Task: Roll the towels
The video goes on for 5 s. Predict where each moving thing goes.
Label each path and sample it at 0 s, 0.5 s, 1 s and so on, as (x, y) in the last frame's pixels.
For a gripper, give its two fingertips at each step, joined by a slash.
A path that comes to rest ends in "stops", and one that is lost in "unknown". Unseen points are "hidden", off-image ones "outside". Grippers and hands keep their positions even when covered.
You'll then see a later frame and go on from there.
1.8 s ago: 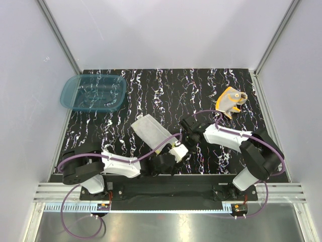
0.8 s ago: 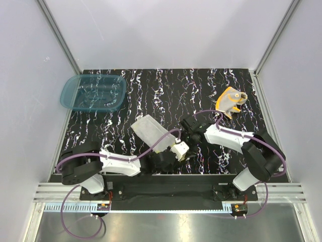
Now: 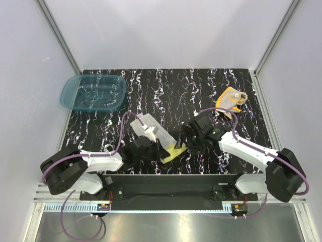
yellow and grey towel: (156, 137) (155, 139) (155, 138) (156, 138) (156, 138) (158, 140) (158, 141) (160, 142) (162, 144) (164, 144) (165, 146)
robot's left gripper: (169, 154)/(169, 154) (164, 158)/(164, 158) (164, 156)/(164, 156) (165, 156)/(165, 156) (164, 151)/(172, 152) (169, 161)/(177, 170) (172, 161)/(176, 165) (176, 163)/(176, 163) (173, 156)/(173, 156) (174, 155)/(174, 155) (172, 160)/(172, 160)
robot's right gripper: (175, 147)/(190, 152) (170, 150)/(182, 153) (169, 154)/(178, 158) (170, 153)/(170, 153) (174, 154)/(174, 154) (175, 156)/(175, 156) (176, 157)/(176, 157) (174, 155)/(181, 158) (175, 145)/(189, 150) (177, 148)/(190, 153) (177, 153)/(190, 159)

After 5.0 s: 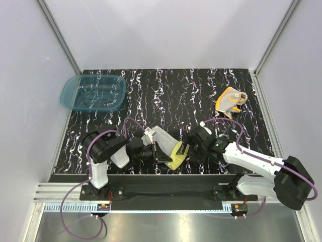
yellow and grey towel: (166, 146) (165, 147) (165, 148) (164, 148) (163, 148) (164, 150) (164, 151) (161, 150) stops
robot's left gripper: (172, 160)/(172, 160) (172, 160)/(172, 160) (170, 156)/(173, 156) (169, 151)/(181, 160) (170, 159)/(180, 170) (177, 164)/(177, 164) (175, 161)/(175, 161) (168, 159)/(168, 159) stops
robot's right gripper: (178, 153)/(190, 159) (176, 155)/(184, 159) (178, 156)/(179, 156) (179, 156)/(180, 156) (179, 156)/(181, 157) (178, 156)/(182, 158) (176, 145)/(192, 149) (177, 148)/(191, 154) (173, 151)/(184, 157) (171, 152)/(181, 157) (171, 153)/(174, 154)

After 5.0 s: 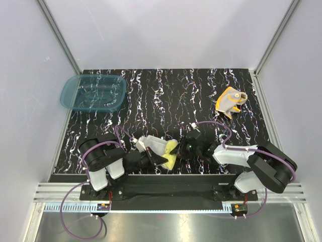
yellow and grey towel: (160, 151) (164, 151) (165, 152) (166, 153) (167, 153) (166, 153) (164, 151) (163, 149) (164, 148) (166, 147) (170, 145)
robot's left gripper: (168, 160)/(168, 160) (169, 155)/(174, 155) (165, 156)/(177, 162) (172, 159)/(184, 170) (173, 162)/(183, 172) (177, 163)/(180, 165) (170, 158)/(172, 159) (167, 157)/(169, 158) (165, 155)/(166, 155) (168, 152)/(169, 151) (170, 149)/(171, 148)
robot's right gripper: (171, 153)/(174, 154) (177, 153)/(177, 153) (180, 156)/(180, 156) (179, 157)/(179, 157) (179, 157)/(179, 157) (180, 156)/(180, 156) (174, 149)/(190, 153) (178, 146)/(193, 150) (173, 151)/(186, 157) (172, 149)/(183, 155) (174, 148)/(185, 155)

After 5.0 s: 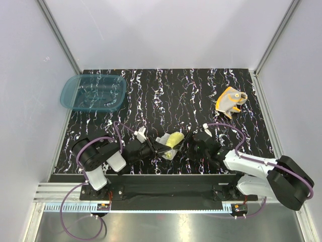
yellow and grey towel: (170, 145) (171, 147) (173, 147) (175, 148) (176, 149) (176, 149) (176, 150) (176, 150) (174, 150) (172, 149) (170, 150)
robot's left gripper: (170, 149)/(171, 148) (172, 153)/(173, 151) (171, 156)/(176, 149) (171, 149)/(179, 149) (173, 153)/(186, 166) (181, 157)/(193, 171) (176, 154)/(184, 162) (177, 156)/(180, 160) (167, 153)/(170, 155) (164, 154)/(167, 155) (166, 156)/(169, 157)
robot's right gripper: (174, 147)/(185, 155) (172, 145)/(181, 151) (175, 147)/(177, 148) (180, 149)/(182, 150) (179, 150)/(182, 151) (180, 151)/(182, 152) (180, 152)/(182, 152) (177, 151)/(187, 154) (177, 142)/(193, 146) (173, 149)/(186, 155) (166, 147)/(178, 153)

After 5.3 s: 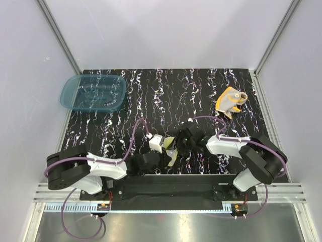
yellow and grey towel: (170, 151) (157, 130) (138, 95) (122, 80) (133, 88) (152, 89) (157, 90) (156, 92) (154, 91) (151, 87) (150, 86)
robot's left gripper: (168, 157)/(171, 158) (158, 152)/(173, 157) (125, 141)/(141, 144) (115, 145)/(131, 149) (111, 127)/(131, 130) (138, 99)/(153, 102) (145, 91)/(157, 97) (135, 90)/(140, 91) (140, 86)/(137, 84) (141, 88)/(139, 87) (140, 89)/(143, 91)
robot's right gripper: (168, 148)/(173, 151) (165, 144)/(169, 146) (137, 93)/(140, 94) (124, 83)/(126, 84) (127, 93)/(129, 94) (156, 83)/(156, 84) (157, 91)/(157, 92) (158, 88)/(157, 89) (156, 90)/(155, 91) (153, 82)/(152, 84) (151, 83)/(150, 85)

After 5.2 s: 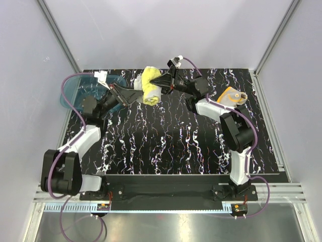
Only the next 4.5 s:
yellow and grey towel: (149, 86) (148, 87) (148, 89) (148, 91) (141, 90) (119, 74) (114, 84) (113, 93) (113, 95) (112, 95)
robot's left gripper: (141, 89)/(144, 91) (145, 91)/(142, 88) (148, 88)/(150, 90) (152, 97)/(154, 97) (144, 97)/(147, 98) (118, 77)/(120, 76) (114, 89)/(116, 88) (116, 101)/(122, 98) (100, 101)/(113, 96) (83, 82)/(98, 76)
robot's right gripper: (150, 83)/(148, 85) (149, 84)/(147, 86) (147, 87)/(147, 88) (146, 90)/(146, 90) (146, 89)/(152, 93) (167, 94)/(175, 99) (169, 111)/(178, 116) (169, 111)/(177, 116) (169, 111)/(177, 116) (172, 111)/(181, 116)

